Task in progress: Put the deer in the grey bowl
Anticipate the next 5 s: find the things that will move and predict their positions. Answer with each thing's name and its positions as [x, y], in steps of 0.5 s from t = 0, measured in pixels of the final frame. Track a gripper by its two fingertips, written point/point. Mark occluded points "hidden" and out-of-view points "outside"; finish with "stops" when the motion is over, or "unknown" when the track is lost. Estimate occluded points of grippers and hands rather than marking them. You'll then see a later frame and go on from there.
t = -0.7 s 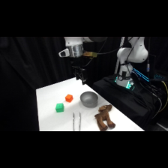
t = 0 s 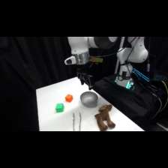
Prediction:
brown plush deer: [104, 117] [104, 117] [104, 117] [104, 117] [105, 117] [105, 117] [105, 116] [104, 112] [102, 106] [94, 96] [90, 92]
black robot gripper: [82, 85]/[90, 90] [88, 93]/[97, 99] [93, 101]/[103, 107] [96, 107]/[106, 113] [98, 110]/[108, 116] [100, 112]/[108, 117] [102, 112]/[106, 115] [102, 108]/[106, 110] [100, 101]/[104, 104] [92, 91]/[96, 94] [89, 88]/[92, 90]

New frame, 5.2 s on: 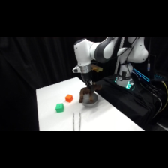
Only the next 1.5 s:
brown plush deer: [89, 92] [88, 94] [88, 97] [88, 97]
black robot gripper: [89, 88]/[92, 90] [88, 91]/[91, 93] [86, 90]/[91, 94] [87, 88]/[92, 93]

